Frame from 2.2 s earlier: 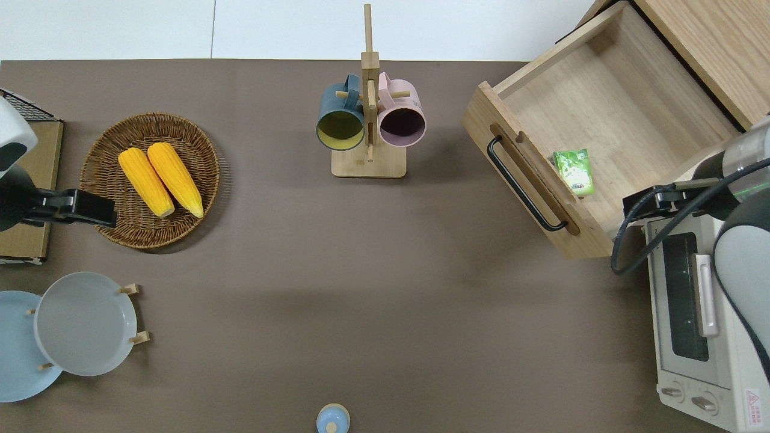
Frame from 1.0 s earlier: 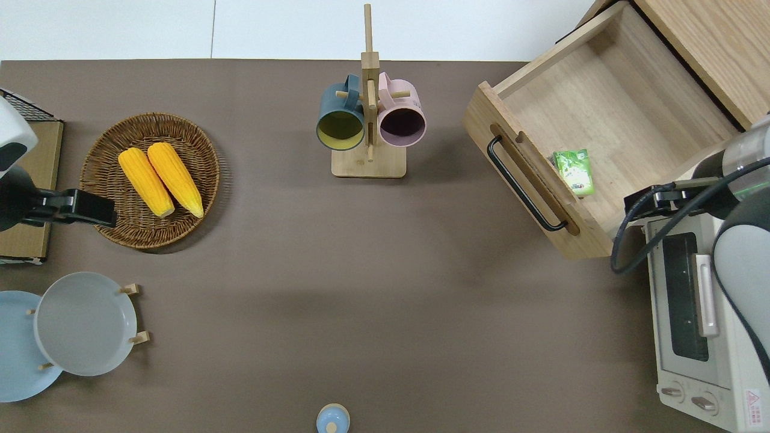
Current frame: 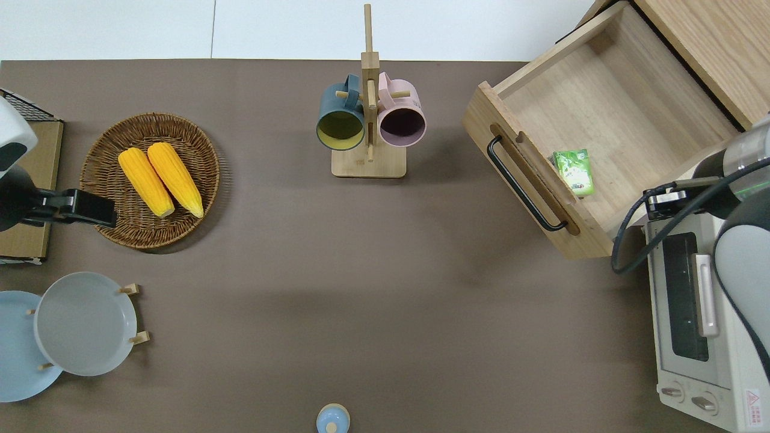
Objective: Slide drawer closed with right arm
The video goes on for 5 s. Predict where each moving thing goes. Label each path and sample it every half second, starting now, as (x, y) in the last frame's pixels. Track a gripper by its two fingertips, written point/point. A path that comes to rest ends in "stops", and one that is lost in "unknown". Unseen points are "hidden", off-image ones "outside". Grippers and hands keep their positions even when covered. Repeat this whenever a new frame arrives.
wooden drawer with black handle: (598, 132) (598, 132) (598, 132) (598, 132) (598, 132) (598, 132) (598, 132) (598, 132) (598, 132) (603, 129) (613, 121)
right gripper: (645, 198)/(647, 213) (650, 201)/(652, 216) (654, 204)/(657, 219) (644, 209)/(647, 223) (575, 220)/(577, 234) (507, 239)/(509, 252) (492, 236)/(496, 248) (502, 212)/(508, 223) (516, 195)/(523, 204) (532, 181)/(539, 191) (548, 170)/(555, 180)

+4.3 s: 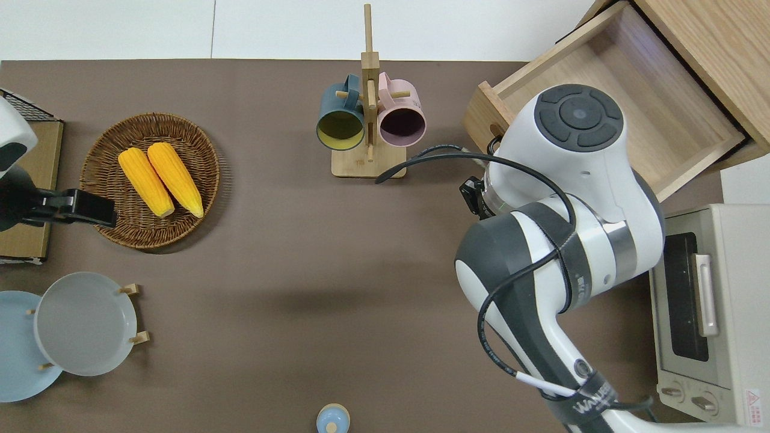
wooden drawer with black handle: (598, 132) (609, 125) (619, 117) (648, 97) (664, 85) (701, 61) (718, 48) (724, 44) stops
right gripper: (525, 186)/(532, 196) (541, 175)/(548, 185) (557, 164)/(564, 174) (589, 144)/(596, 153) (605, 132)/(612, 142) (644, 110)/(651, 119) (663, 101)/(670, 111) (669, 96)/(676, 106) (669, 96)/(676, 106) (667, 98)/(674, 108) (652, 109)/(659, 119)

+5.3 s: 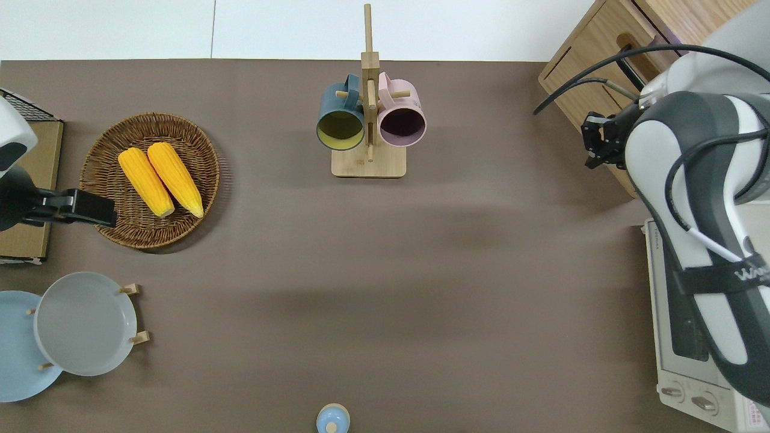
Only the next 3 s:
right gripper: (628, 125)/(635, 136) (603, 170)/(608, 184) (617, 182)/(621, 196) (633, 191)/(637, 205) (643, 198)/(647, 211) (637, 196)/(640, 211) (632, 194)/(634, 210)

